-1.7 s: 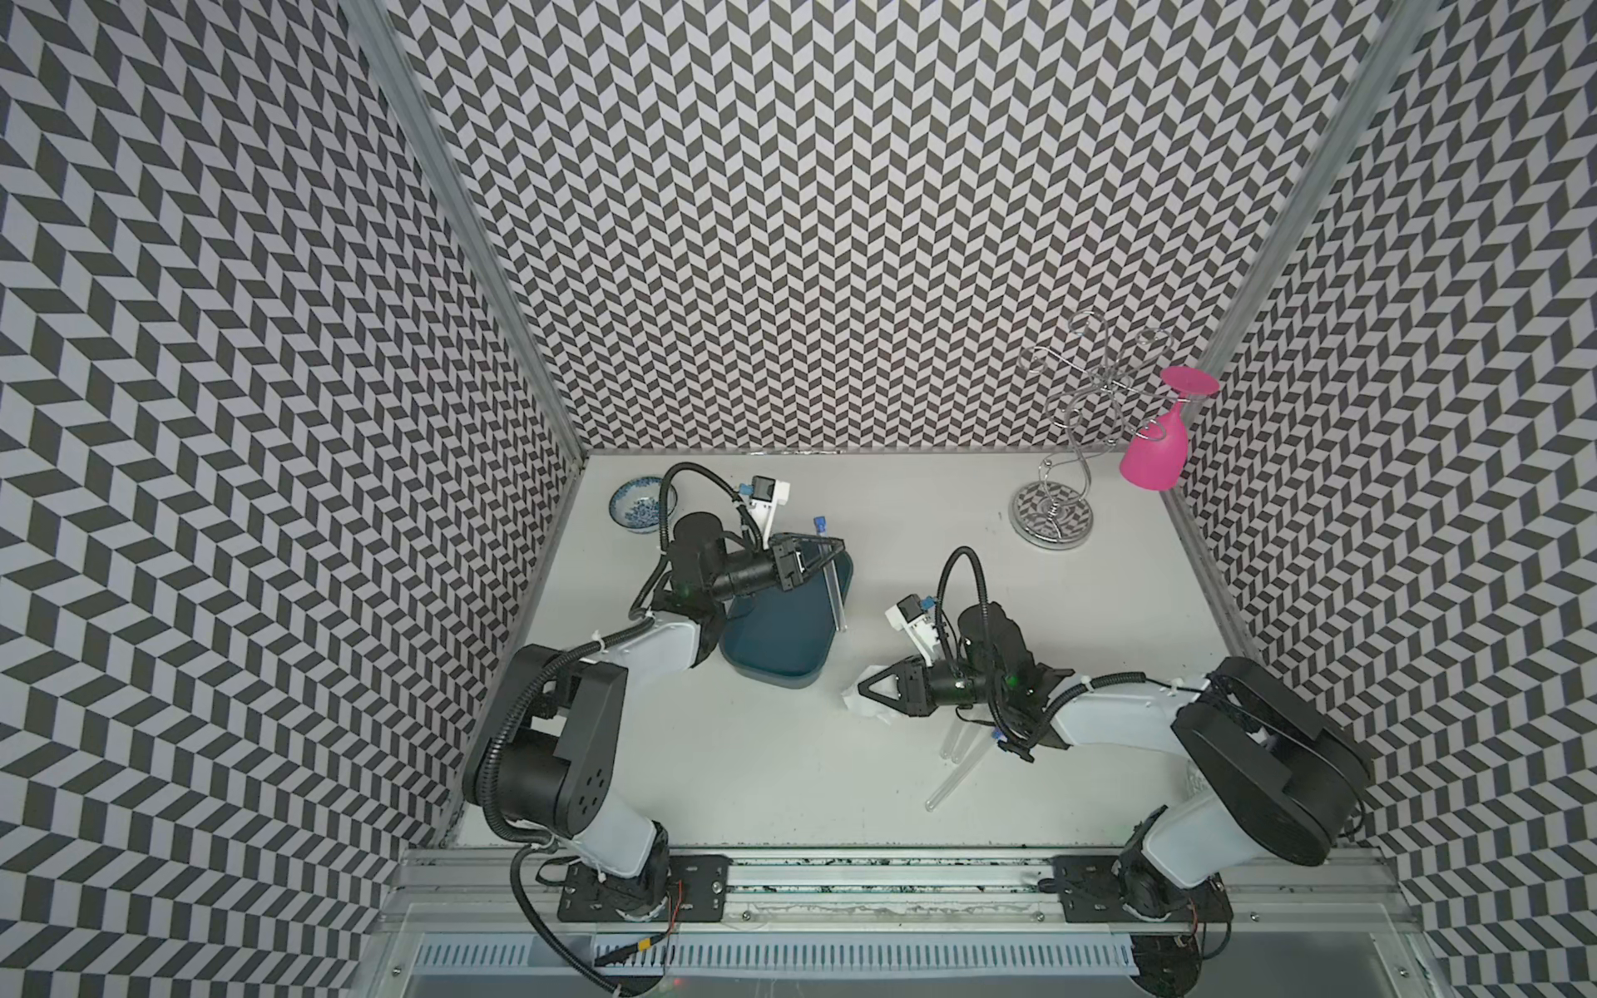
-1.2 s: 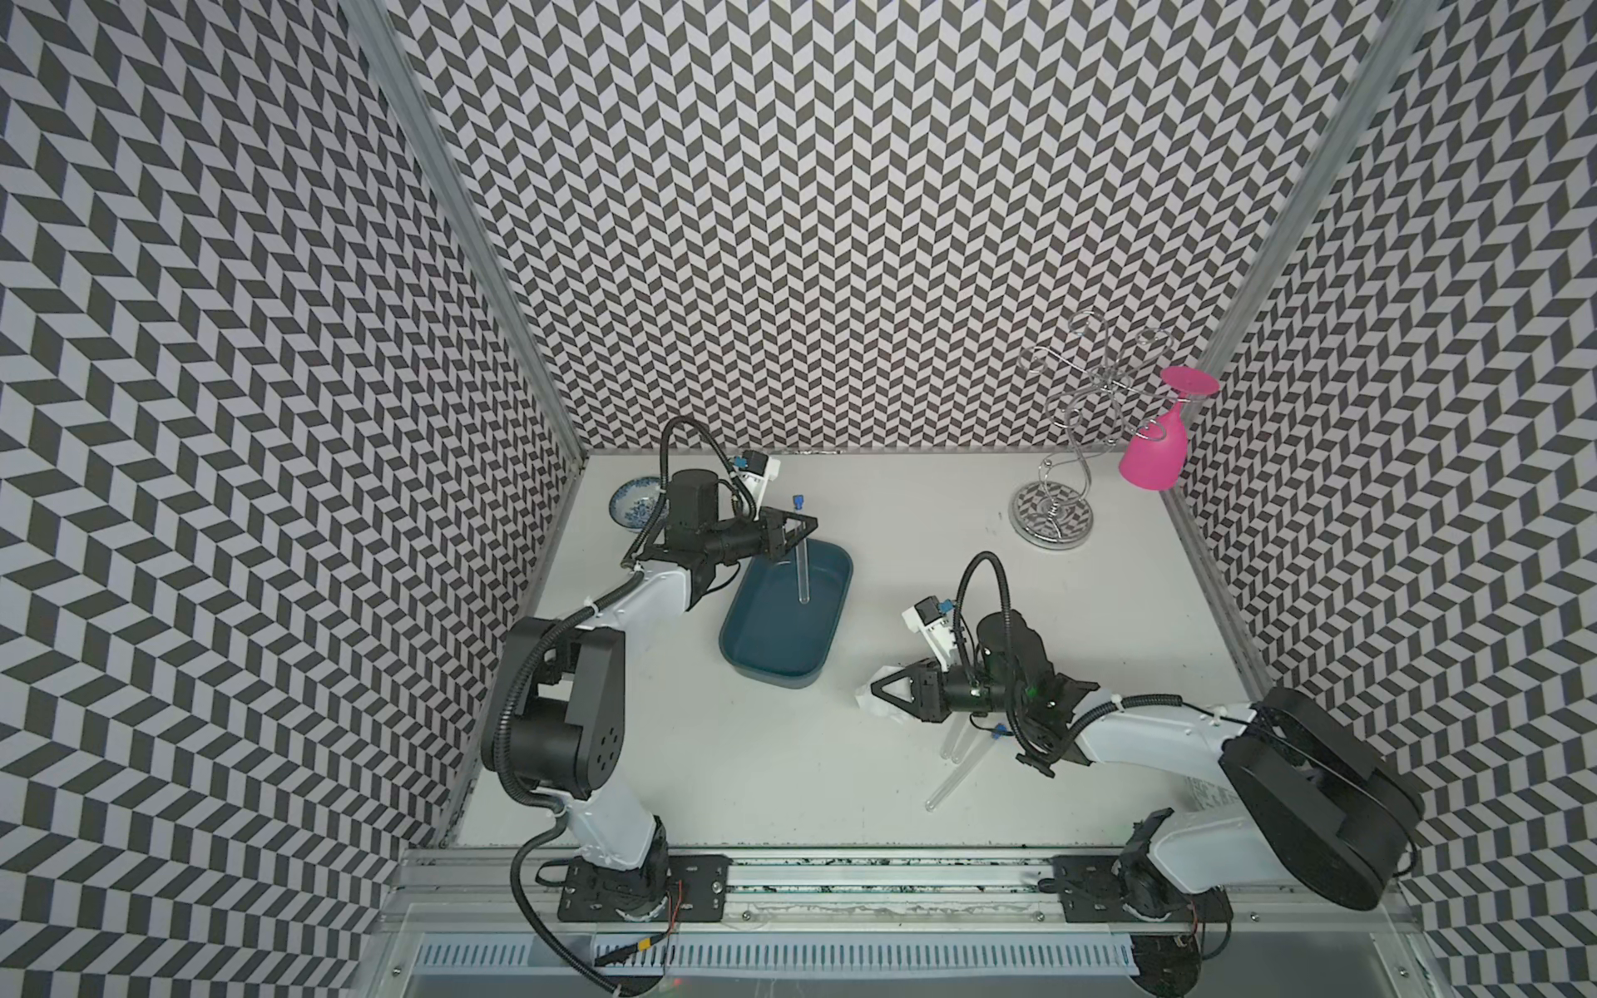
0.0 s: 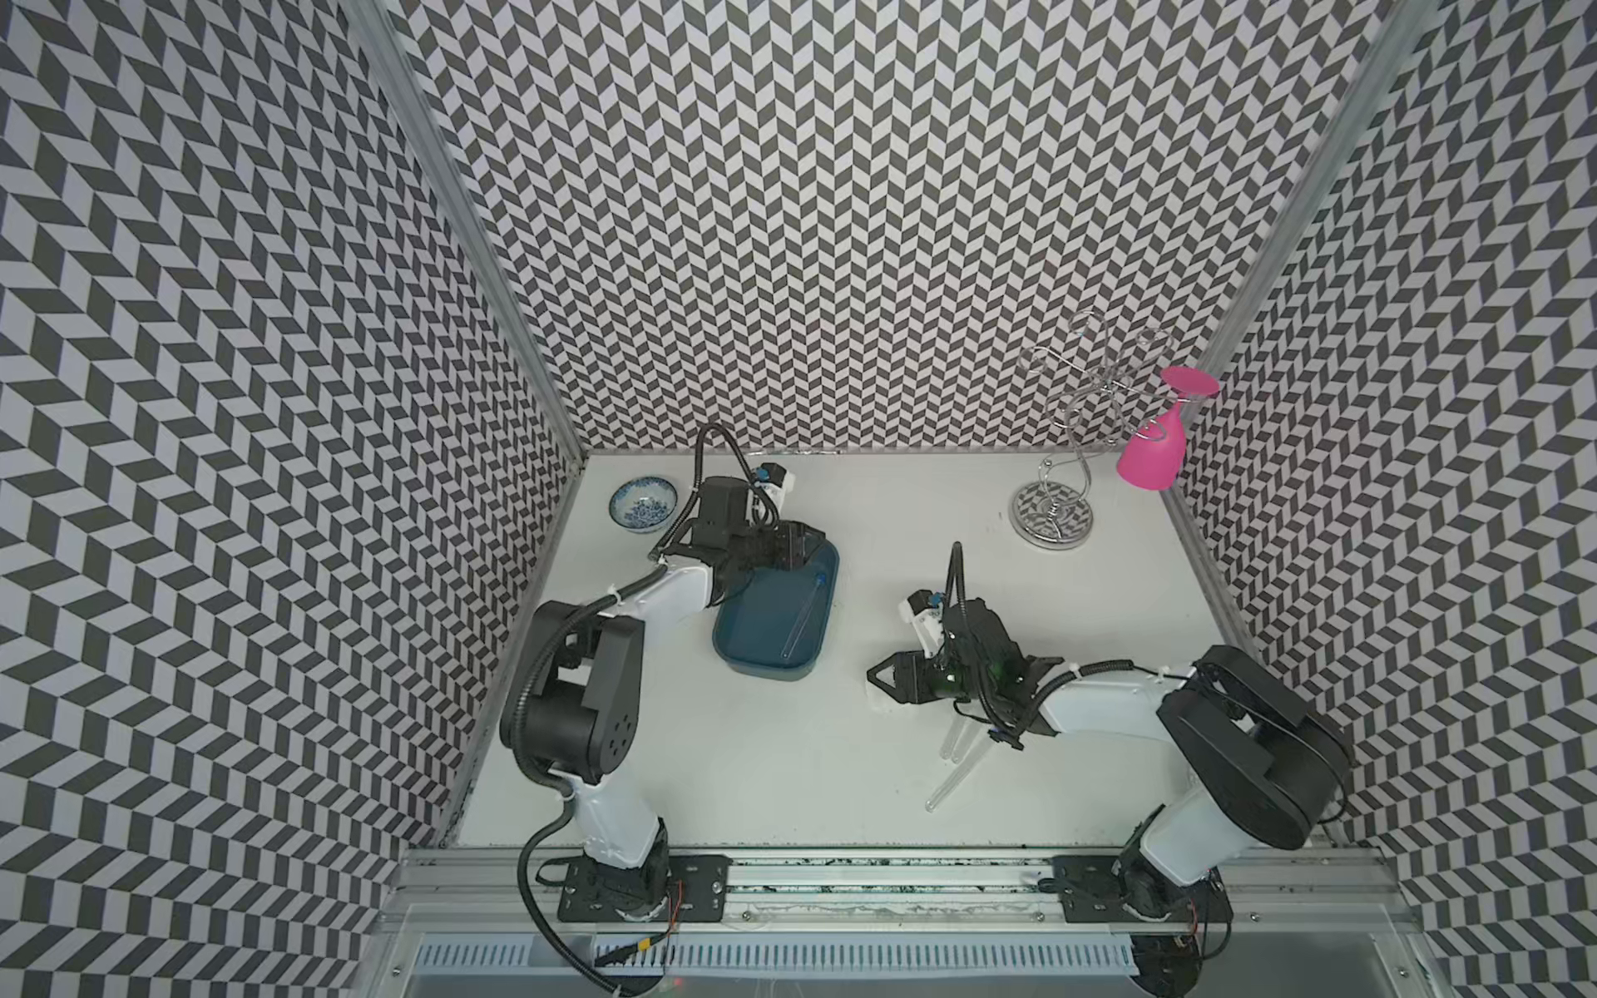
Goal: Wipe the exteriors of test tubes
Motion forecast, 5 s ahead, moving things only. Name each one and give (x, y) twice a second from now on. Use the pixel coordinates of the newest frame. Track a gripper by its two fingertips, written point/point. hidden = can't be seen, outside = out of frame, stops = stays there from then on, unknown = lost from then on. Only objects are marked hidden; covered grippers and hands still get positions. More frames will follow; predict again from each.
blue-capped test tube: (963, 709) (963, 709) (963, 709) (963, 709) (963, 709) (960, 708) (952, 707) (944, 706) (935, 682) (926, 643) (917, 606)
white wipe: (886, 689) (883, 646) stops
robot's left gripper: (807, 535)/(825, 537) (803, 560)/(823, 563) (799, 570)/(821, 576) (819, 583)/(841, 591) (828, 587)/(850, 595) (829, 589)/(852, 597) (832, 593)/(854, 602) (830, 593)/(854, 602) (829, 593)/(853, 603) (842, 605)/(864, 616) (903, 630)/(917, 642)
robot's right gripper: (868, 674)/(888, 672) (863, 617)/(896, 610) (915, 631)/(940, 628) (950, 667)/(970, 667) (956, 673)/(977, 675) (959, 679)/(981, 680) (954, 678)/(974, 680) (925, 661)/(940, 661) (906, 653)/(914, 653) (905, 608)/(912, 609) (914, 541)/(918, 543)

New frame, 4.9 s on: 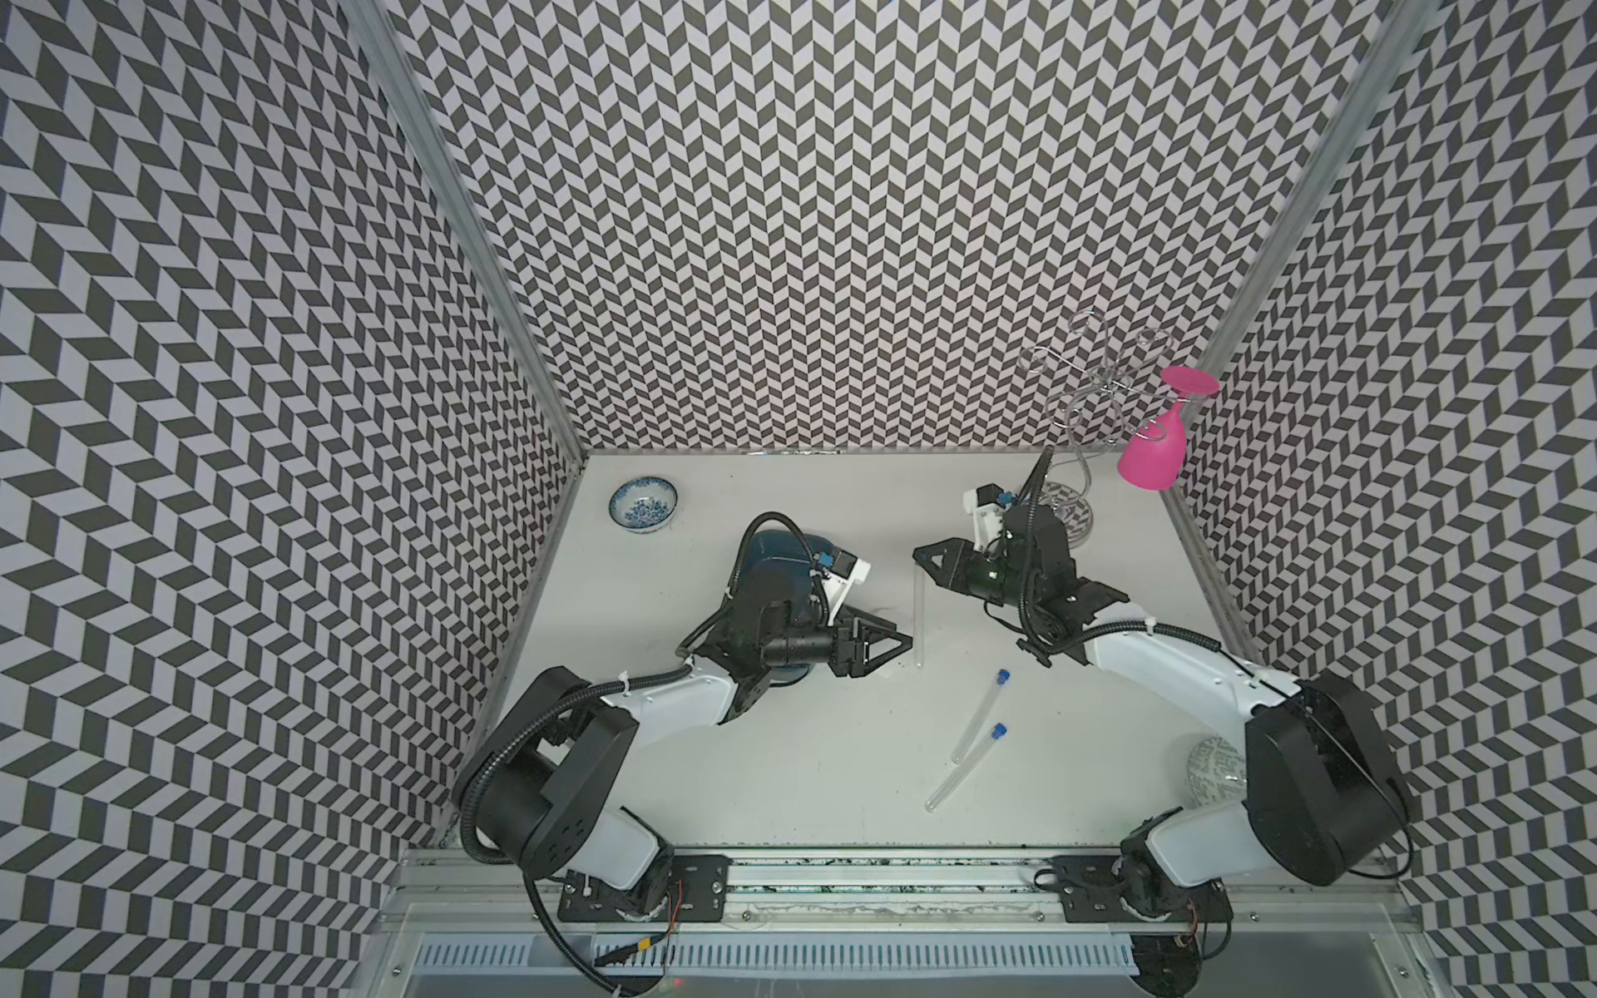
blue-capped test tube: (918, 611) (911, 583) (908, 573) (905, 572) (873, 559) (853, 560) (853, 563) (853, 544) (861, 574) (846, 596) (846, 598)
robot's left gripper: (897, 630)/(912, 643) (912, 626)/(922, 632) (919, 617)/(923, 620) (918, 619)/(920, 619) (873, 602)/(876, 603) (861, 609)/(864, 611) (859, 612)/(862, 613) (859, 591)/(863, 592) (861, 620)/(865, 623) (848, 646)/(853, 648) (848, 646)/(853, 649)
robot's right gripper: (914, 553)/(919, 555) (909, 516)/(913, 518) (909, 515)/(913, 517) (905, 516)/(910, 519) (925, 512)/(950, 516) (929, 603)/(951, 603) (910, 608)/(927, 605) (912, 613)/(914, 612) (926, 588)/(928, 588) (907, 632)/(932, 630) (905, 630)/(919, 627)

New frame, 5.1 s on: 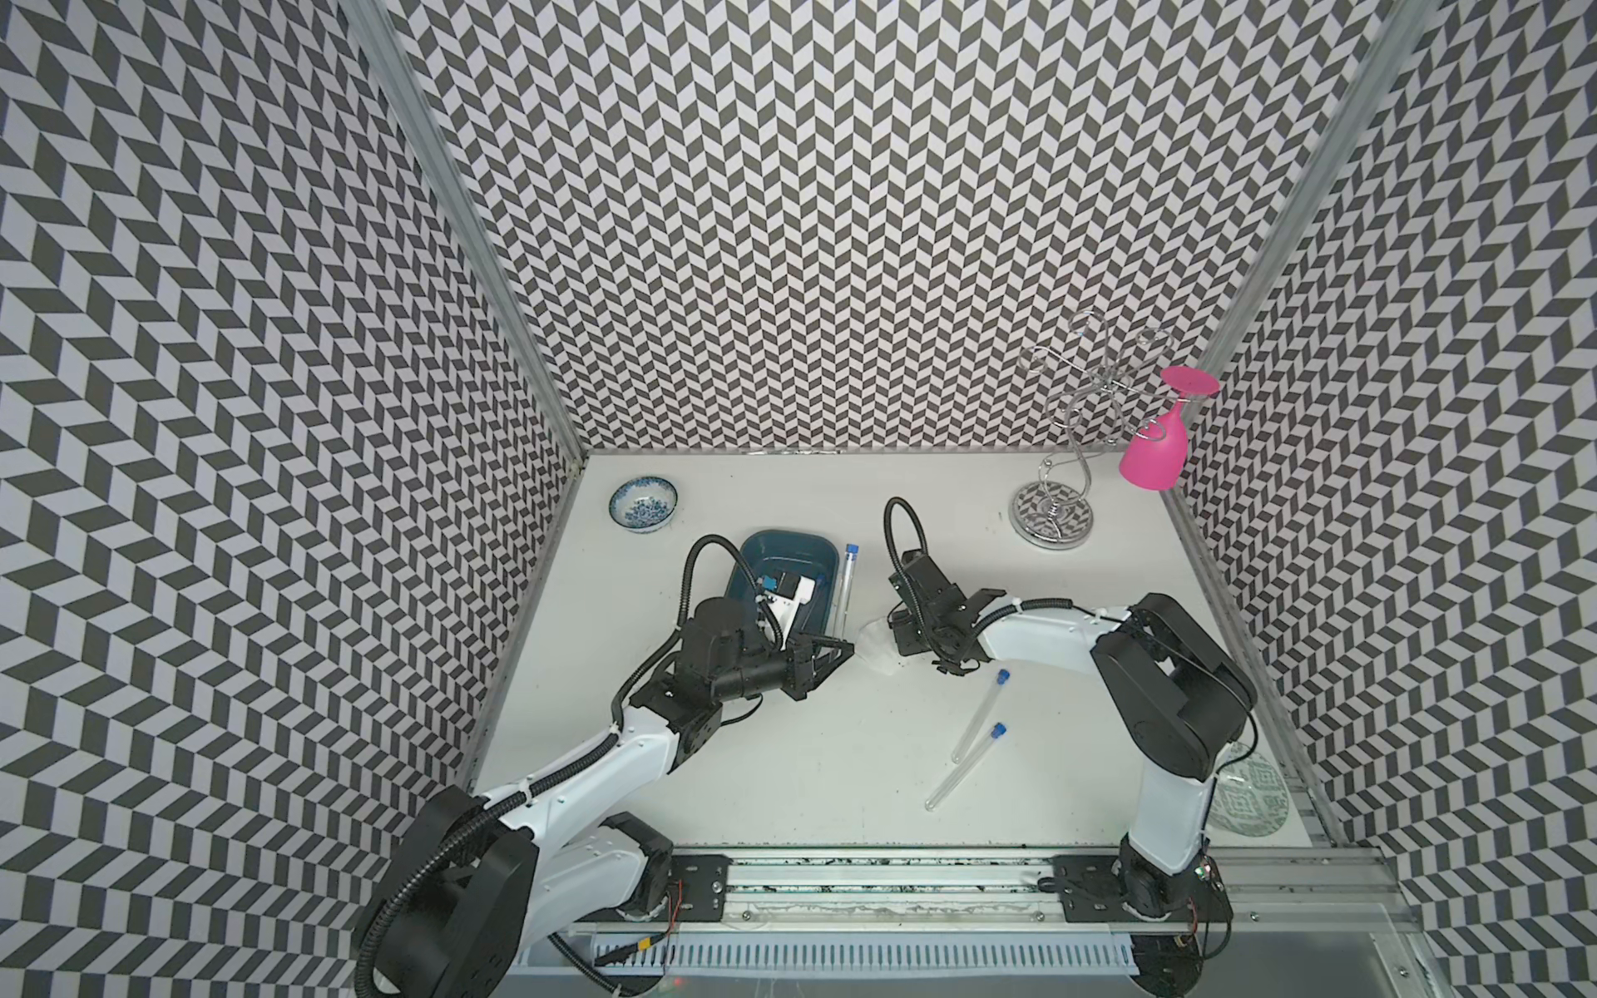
blue-capped test tube: (846, 599) (865, 611) (913, 634) (914, 614) (908, 601) (907, 600) (908, 607) (913, 624) (913, 624) (908, 626) (891, 612)
white wipe: (876, 644) (882, 612) (878, 531) (898, 581) (918, 604) (907, 610) (903, 621) (908, 636) (909, 634) (909, 632) (896, 592)
robot's left gripper: (848, 647)/(853, 649) (862, 662)/(866, 664) (908, 682)/(913, 686) (917, 660)/(921, 663) (912, 652)/(916, 655) (904, 645)/(909, 649) (888, 641)/(892, 644) (884, 650)/(888, 652) (883, 643)/(886, 645) (881, 649)/(885, 652) (883, 655)/(889, 659)
robot's right gripper: (912, 627)/(915, 626) (913, 554)/(915, 554) (886, 509)/(887, 509) (915, 574)/(916, 574) (933, 596)/(935, 597) (912, 607)/(929, 610) (911, 600)/(932, 602) (891, 622)/(906, 624) (896, 646)/(909, 651) (882, 633)/(894, 640) (879, 612)/(883, 613)

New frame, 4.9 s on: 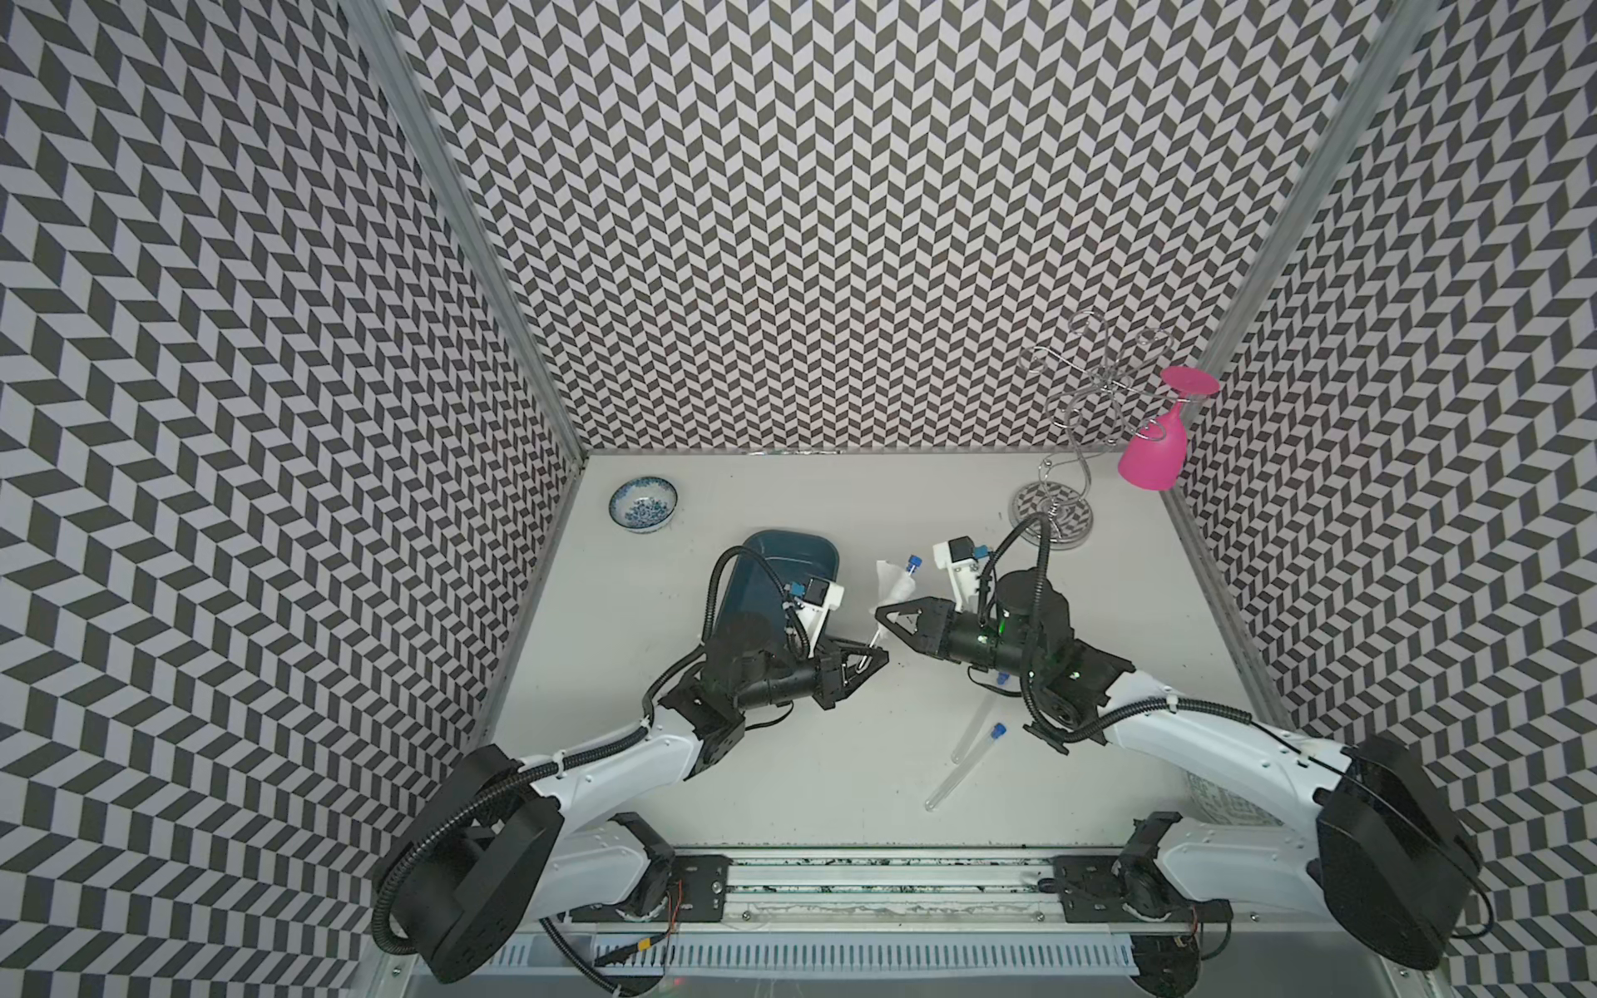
white wipe: (896, 591) (898, 596) (898, 596) (896, 596) (890, 583) (873, 600) (871, 613) (869, 600) (869, 604) (861, 612) (861, 585)
robot's right gripper: (878, 611)/(883, 613) (883, 621)/(888, 622) (884, 624)/(888, 624) (882, 625)/(887, 625) (879, 601)/(888, 601) (866, 626)/(875, 624) (860, 632)/(876, 629) (866, 610)/(879, 607) (868, 608)/(877, 606) (868, 588)/(876, 587) (858, 573)/(866, 572)

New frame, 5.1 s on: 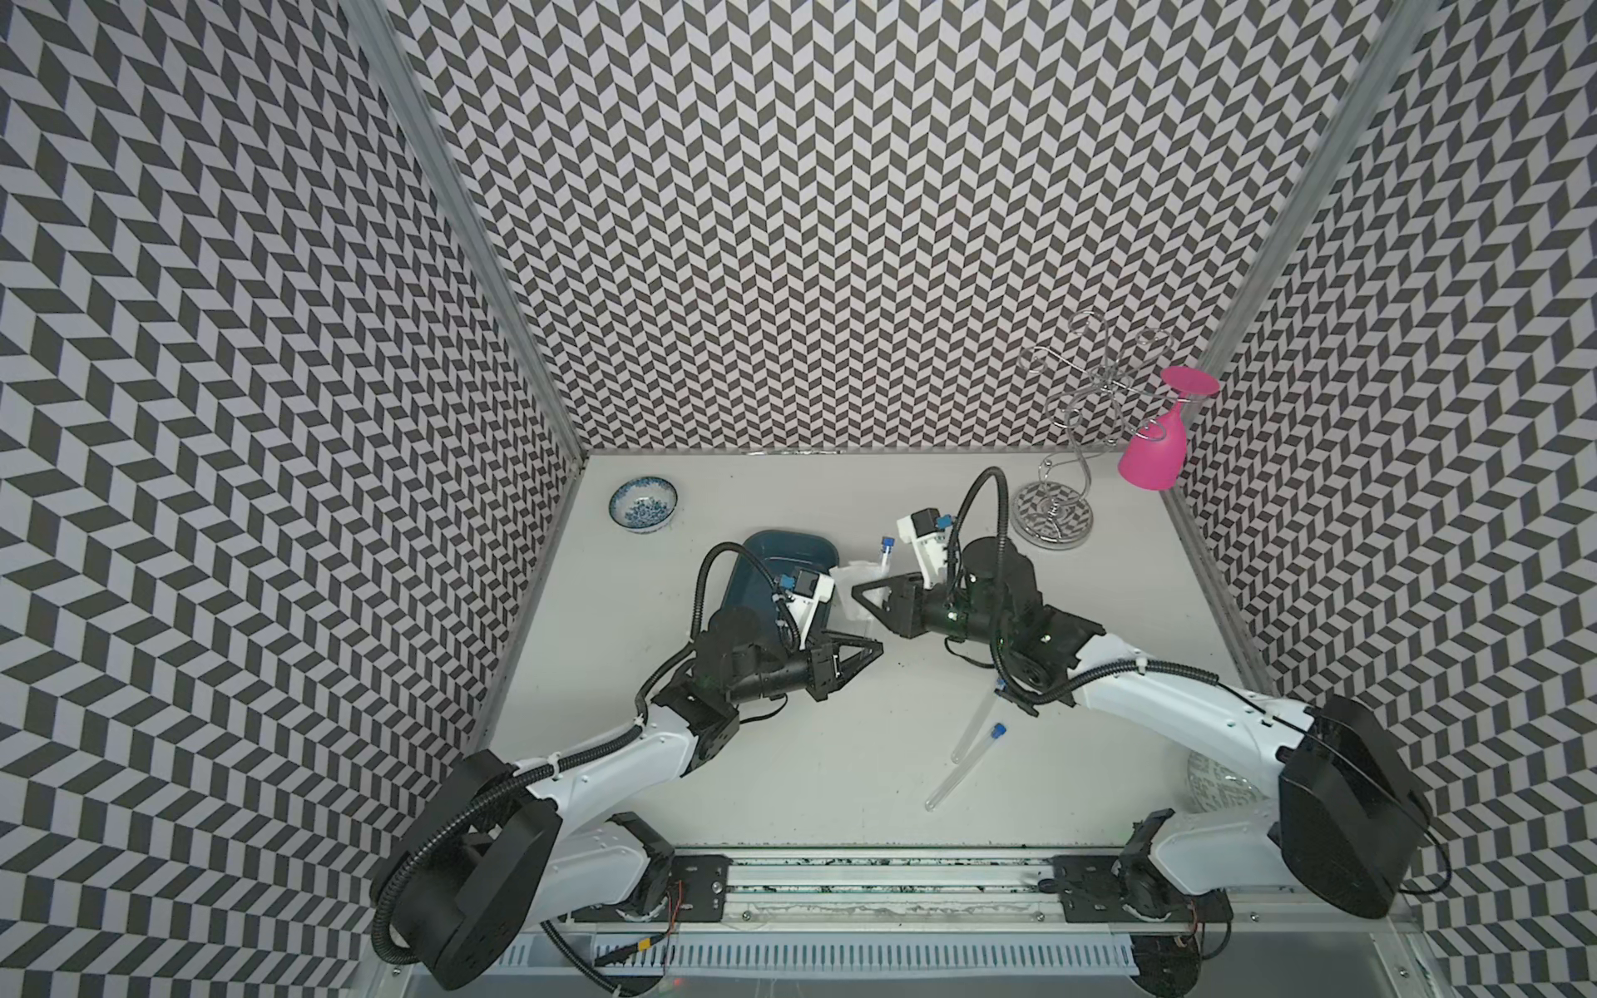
robot's right gripper: (853, 590)/(861, 589) (855, 602)/(863, 600) (858, 574)/(865, 573) (851, 616)/(858, 614) (851, 586)/(857, 585) (850, 604)/(857, 603) (853, 579)/(859, 578) (838, 604)/(845, 602) (839, 602)/(845, 600) (832, 584)/(839, 582) (829, 617)/(835, 615)

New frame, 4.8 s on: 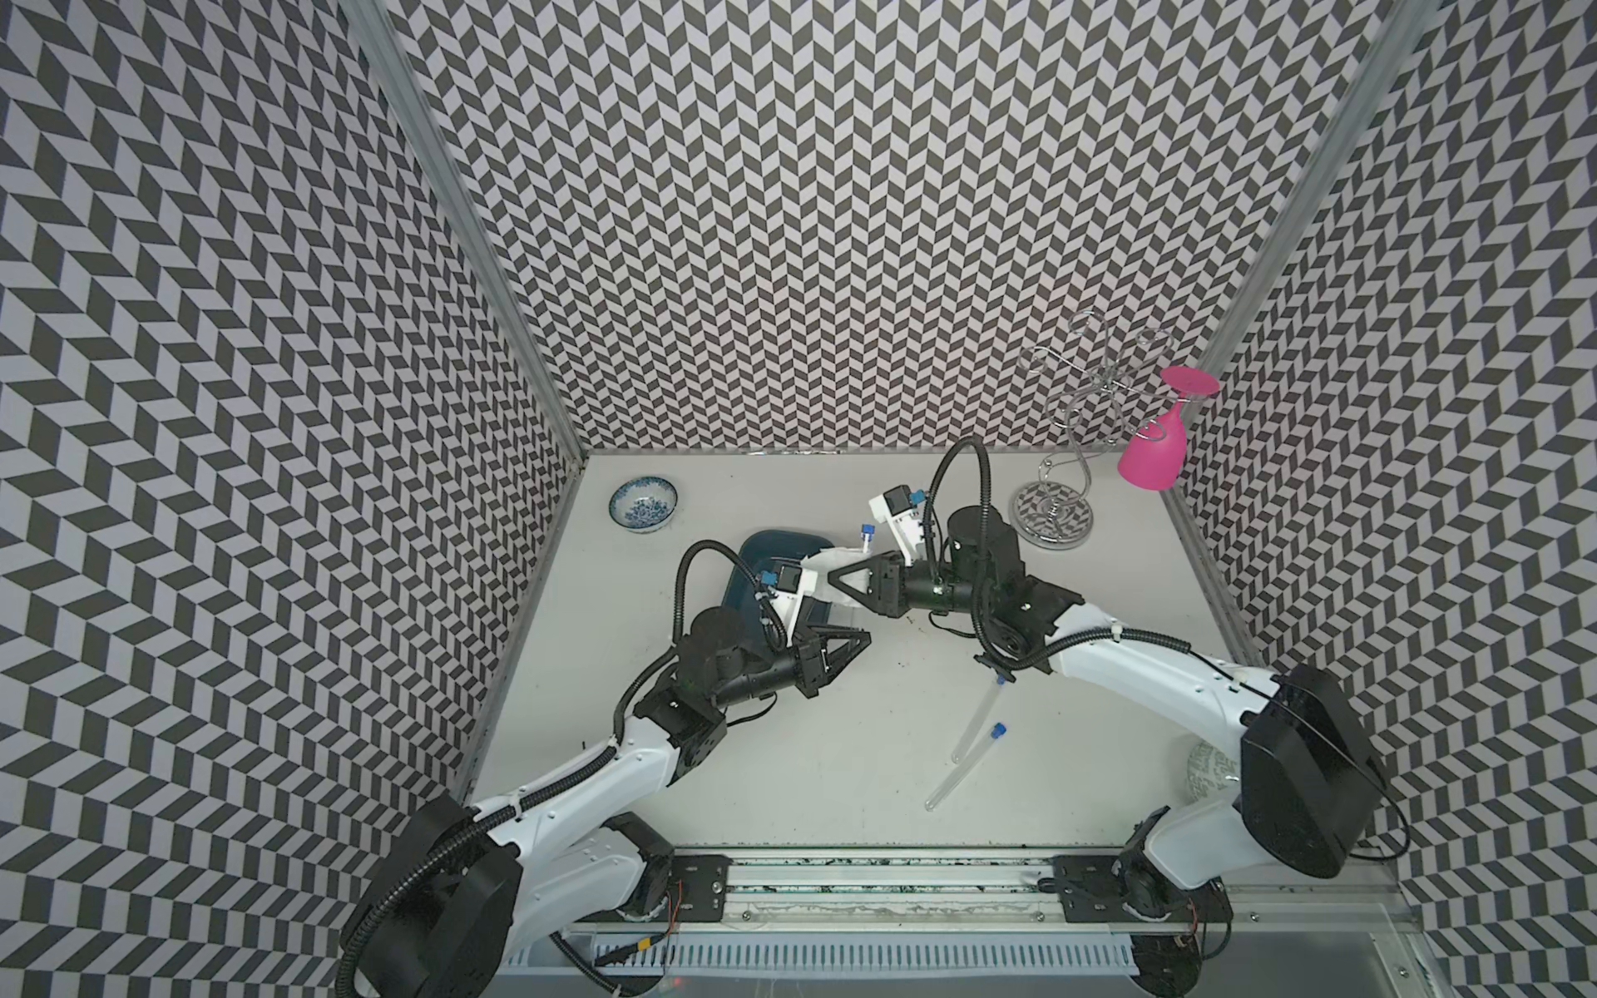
white wipe: (831, 569) (836, 601) (836, 581) (837, 586) (837, 597) (838, 609) (832, 568) (830, 585) (831, 609) (831, 606) (853, 601)
robot's right gripper: (830, 576)/(836, 574) (823, 614)/(830, 611) (822, 571)/(828, 569) (827, 618)/(833, 615) (832, 548)/(838, 546) (828, 620)/(834, 617) (827, 545)/(833, 543) (824, 606)/(830, 604) (824, 619)/(830, 618) (829, 616)/(834, 615) (851, 609)/(856, 608)

